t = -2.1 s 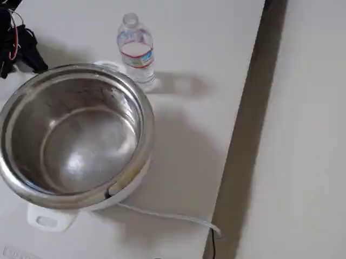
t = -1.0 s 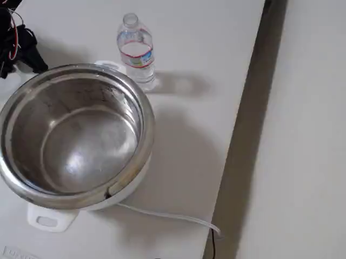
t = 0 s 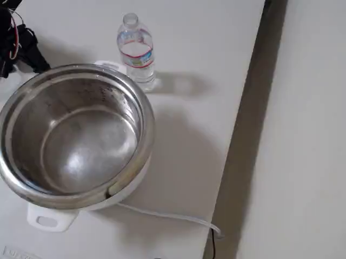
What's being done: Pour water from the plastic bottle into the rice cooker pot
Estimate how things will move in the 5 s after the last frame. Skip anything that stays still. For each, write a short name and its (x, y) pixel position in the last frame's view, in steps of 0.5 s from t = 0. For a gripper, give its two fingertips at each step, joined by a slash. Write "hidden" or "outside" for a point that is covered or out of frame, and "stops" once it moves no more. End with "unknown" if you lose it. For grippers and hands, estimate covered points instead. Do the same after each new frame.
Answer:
clear plastic water bottle: (137, 54) (137, 54) (137, 54) (138, 54) (139, 56) (143, 65) (147, 33) (109, 39) (88, 43) (93, 47) (98, 51)
black robot gripper: (45, 74)/(50, 69) (70, 74)/(77, 57) (94, 73)/(103, 45) (119, 74)/(128, 38) (145, 84)/(149, 52) (146, 83)/(150, 65) (151, 52)/(153, 32) (127, 35)/(119, 45) (111, 28)/(98, 54) (110, 35)/(98, 56) (109, 43)/(97, 58)

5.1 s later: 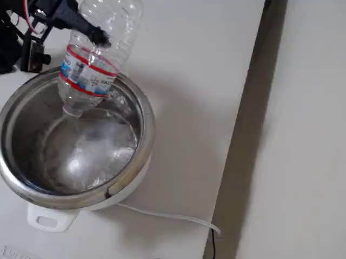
clear plastic water bottle: (99, 51) (96, 51) (93, 52) (90, 52) (88, 52) (86, 53) (91, 21) (100, 12) (118, 37) (136, 58) (144, 65)
black robot gripper: (109, 44)/(97, 58) (107, 43)/(95, 57) (105, 41)/(92, 57) (103, 40)/(90, 56) (101, 41)/(89, 57) (100, 42)/(88, 57) outside outside (123, 58)/(126, 37) (142, 76)/(145, 51) (140, 81)/(145, 52)

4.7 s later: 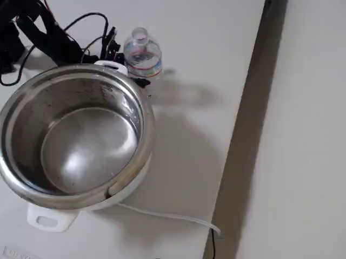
black robot gripper: (150, 83)/(153, 56) (132, 80)/(139, 50) (115, 76)/(125, 44) (94, 74)/(105, 45) (69, 74)/(77, 58) (48, 74)/(53, 69) (44, 76)/(49, 70) stops

